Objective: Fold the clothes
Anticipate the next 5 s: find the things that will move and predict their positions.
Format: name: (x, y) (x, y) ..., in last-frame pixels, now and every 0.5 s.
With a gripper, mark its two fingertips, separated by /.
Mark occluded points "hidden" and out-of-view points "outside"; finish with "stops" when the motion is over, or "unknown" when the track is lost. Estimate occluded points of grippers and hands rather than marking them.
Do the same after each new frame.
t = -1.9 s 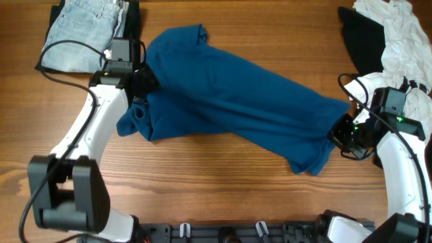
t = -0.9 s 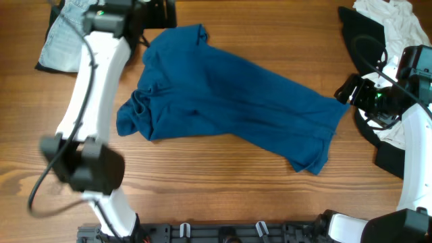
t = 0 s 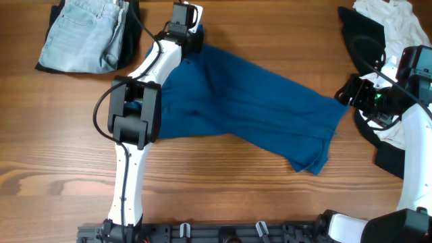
blue shirt: (228, 100) (218, 91) (213, 86) (216, 86) (217, 86) (216, 75) (214, 66) (211, 79) (211, 69) (207, 66) (205, 74)
robot's left gripper: (192, 35)/(194, 35) (152, 26)/(152, 26) (164, 40)/(165, 40) (150, 42)/(150, 42) (149, 42)/(149, 42) (140, 15)/(140, 15) (133, 24)/(133, 24) (128, 66)/(129, 66) (127, 26)/(127, 25) (126, 19)/(126, 19) (124, 65)/(137, 62)
robot's right gripper: (337, 96)/(364, 110) (337, 69)/(359, 80) (303, 56)/(319, 59) (307, 53)/(314, 54) (301, 50)/(310, 52) (338, 34)/(338, 34) (344, 33)/(345, 33) (329, 54)/(329, 54) (333, 21)/(333, 21) (320, 24)/(321, 24) (301, 55)/(323, 59)

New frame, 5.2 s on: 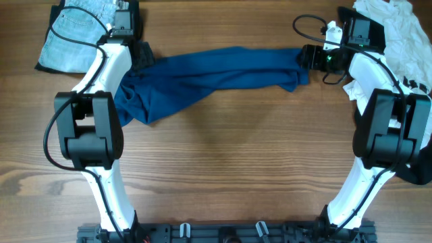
blue shirt: (204, 78) (213, 77) (223, 76) (238, 76) (231, 77) stops
robot's left gripper: (116, 69)/(144, 60) (91, 32)/(126, 19) (97, 41)/(131, 27) (103, 42)/(136, 29) (109, 48)/(141, 35) (141, 53)/(169, 46) (182, 66)/(203, 65) (164, 32)/(191, 32) (171, 28)/(195, 29) (189, 39)/(193, 39) (186, 33)/(186, 33)
robot's right gripper: (298, 56)/(321, 59) (288, 65)/(301, 68) (330, 65)/(330, 65) (311, 54)/(312, 54) (246, 59)/(258, 57) (262, 52)/(291, 53) (270, 52)/(299, 54) (270, 49)/(299, 50) stops

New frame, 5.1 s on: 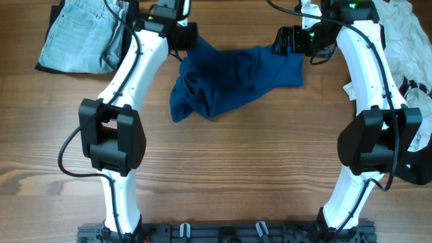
blue shirt: (231, 77) (233, 82) (233, 82) (233, 82) (217, 84) (207, 88) (211, 92) (211, 93) (209, 94) (210, 97) (213, 100)
robot's left gripper: (189, 40)/(189, 40) (189, 82)/(214, 85) (165, 75)/(199, 73) (180, 94)/(205, 85) (179, 86)/(180, 85) (167, 95)/(168, 94) (171, 93)/(172, 93) (167, 88)/(167, 88) (165, 87)/(166, 87) (166, 88)/(167, 88) (168, 85)/(169, 85)
robot's right gripper: (272, 49)/(302, 50) (272, 50)/(302, 51) (272, 50)/(302, 50) (272, 51)/(302, 51) (280, 53)/(281, 53) (250, 58)/(250, 58) (251, 84)/(251, 84) (256, 102)/(256, 102) (250, 66)/(268, 65) (247, 85)/(266, 86) (247, 100)/(268, 102)

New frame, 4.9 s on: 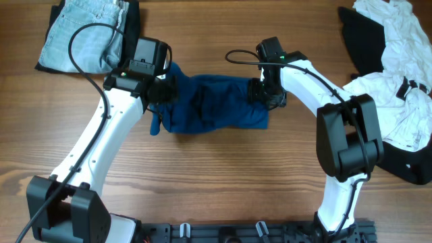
blue shirt: (210, 102) (221, 98) (231, 99) (247, 98) (247, 95) (246, 94) stops
robot's left gripper: (166, 91)/(167, 91) (216, 82)/(216, 82) (233, 81)/(234, 81) (239, 63)/(272, 73) (111, 48)/(147, 35) (86, 70)/(119, 51) (88, 74)/(120, 55) (88, 75)/(121, 57) (89, 77)/(121, 58) (93, 78)/(124, 59) (89, 76)/(121, 58)
robot's right gripper: (250, 100)/(270, 103) (238, 96)/(258, 99) (295, 25)/(314, 38) (293, 28)/(313, 40) (227, 67)/(251, 60) (202, 102)/(222, 88) (213, 88)/(232, 78) (231, 83)/(242, 79) (277, 79)/(287, 80) (236, 88)/(259, 83) (242, 90)/(243, 90)

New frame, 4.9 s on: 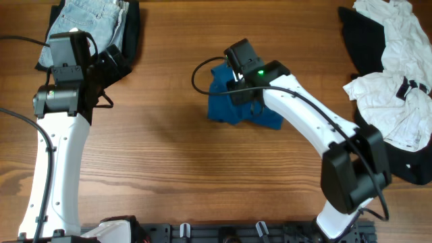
blue shirt: (247, 93) (265, 92) (280, 95) (297, 95) (297, 97) (297, 97) (302, 95) (308, 97) (308, 97) (299, 91) (290, 83)
robot's left gripper: (89, 76)/(121, 58) (88, 77)/(120, 58) (89, 77)/(120, 58) (89, 78)/(121, 59) (89, 78)/(121, 59) (89, 78)/(121, 59) (89, 78)/(121, 59) (89, 78)/(121, 60) (89, 79)/(121, 61) (91, 81)/(123, 63) (97, 77)/(130, 61)
robot's right gripper: (237, 91)/(245, 88) (289, 81)/(289, 81) (284, 98)/(287, 99) (312, 86)/(322, 90) (287, 57)/(319, 53) (286, 71)/(299, 67) (326, 72)/(326, 72) (325, 94)/(348, 104) (319, 98)/(335, 106) (265, 96)/(276, 98) (238, 55)/(266, 56)

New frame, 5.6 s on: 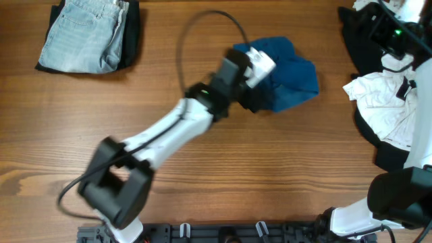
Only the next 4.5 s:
blue shirt: (278, 74) (275, 71) (274, 69) (270, 61) (216, 34) (111, 14) (47, 16) (38, 20) (38, 30) (43, 32)
robot's left gripper: (245, 65)/(268, 89) (276, 93)/(288, 122) (269, 79)/(282, 103) (270, 71)/(271, 72) (224, 19)/(225, 20) outside outside (25, 8)/(27, 8) outside/(1, 25) (49, 23)/(51, 23)
robot's right gripper: (353, 17)/(382, 34) (355, 28)/(382, 47) (354, 30)/(381, 49) (354, 31)/(381, 50) (353, 31)/(380, 50) (353, 33)/(380, 52) (346, 33)/(374, 51) stops

